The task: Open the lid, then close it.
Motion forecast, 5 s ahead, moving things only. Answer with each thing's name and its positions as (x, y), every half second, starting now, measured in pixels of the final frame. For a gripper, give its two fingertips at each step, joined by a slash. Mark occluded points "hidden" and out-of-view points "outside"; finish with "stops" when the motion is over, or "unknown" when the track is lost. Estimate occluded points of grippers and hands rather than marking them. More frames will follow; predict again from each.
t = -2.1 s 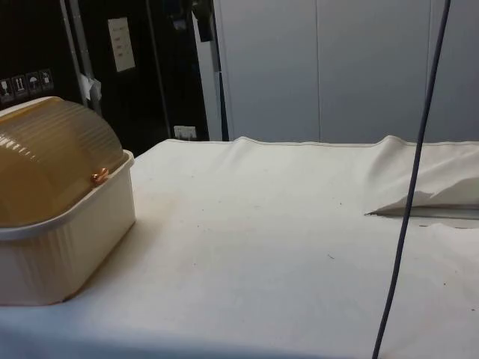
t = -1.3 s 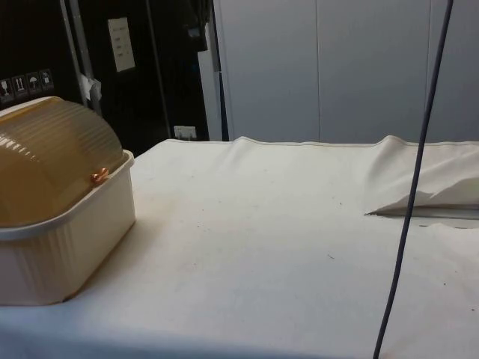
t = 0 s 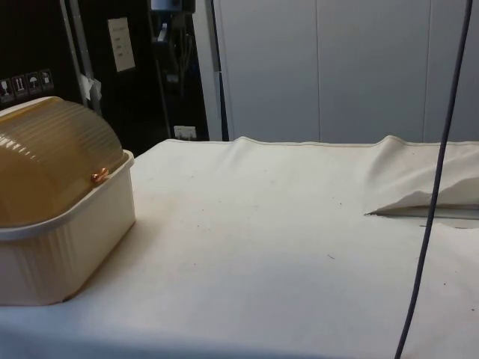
black two-finger gripper: (173, 95)/(183, 91) (153, 123)/(164, 117) (147, 129)/(158, 124) (141, 138)/(152, 133) (129, 151)/(140, 146) (121, 166)/(130, 159) (116, 184)/(125, 175) (112, 184)/(122, 175) (111, 185)/(121, 176) (104, 185)/(114, 177) (93, 180)/(103, 171)

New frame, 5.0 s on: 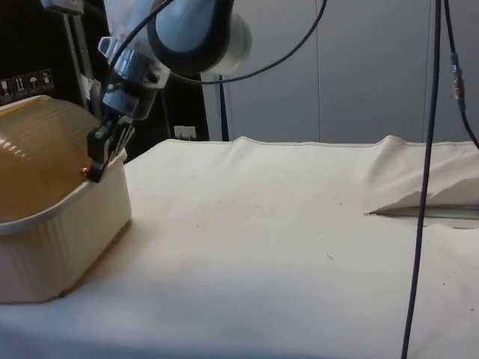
translucent amber box lid: (46, 155) (40, 144) (36, 129) (31, 127) stops
black two-finger gripper: (93, 180)/(103, 171) (79, 162)/(91, 155) (57, 141)/(70, 135) (28, 127)/(41, 122) (20, 112)/(32, 107) (9, 81)/(22, 79) (3, 69)/(14, 69) (0, 72)/(8, 72) (0, 81)/(10, 80) (0, 93)/(10, 91) (6, 106)/(18, 103)

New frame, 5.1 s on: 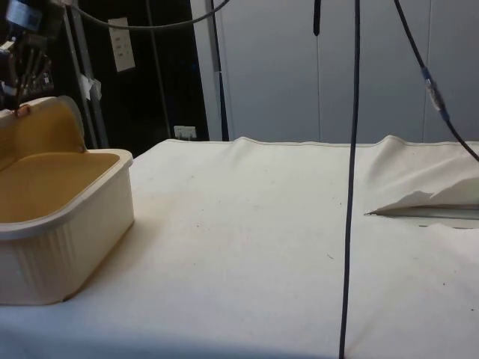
translucent amber box lid: (32, 127) (36, 127) (41, 126) (41, 126) (40, 127) (41, 128) (41, 127) (41, 128) (46, 135) (51, 150) (55, 159)
black two-finger gripper: (7, 109)/(20, 105) (19, 112)/(29, 110) (30, 112)/(39, 110) (27, 114)/(37, 111) (23, 117)/(34, 114) (25, 119)/(35, 115) (26, 116)/(36, 113) (34, 119)/(44, 116) (59, 141)/(68, 135) (91, 165)/(99, 158) (124, 183)/(131, 175)

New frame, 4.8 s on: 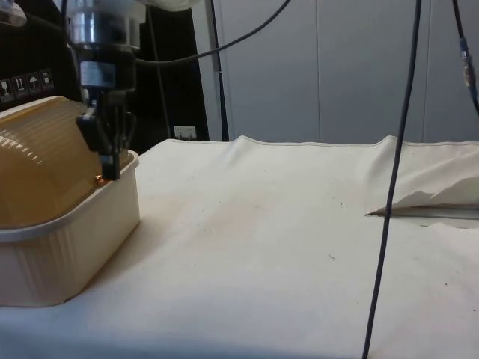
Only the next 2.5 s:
black two-finger gripper: (110, 179)/(117, 172) (146, 188)/(152, 180) (173, 190)/(177, 182) (191, 187)/(195, 179) (207, 184)/(211, 177) (221, 182)/(225, 174)

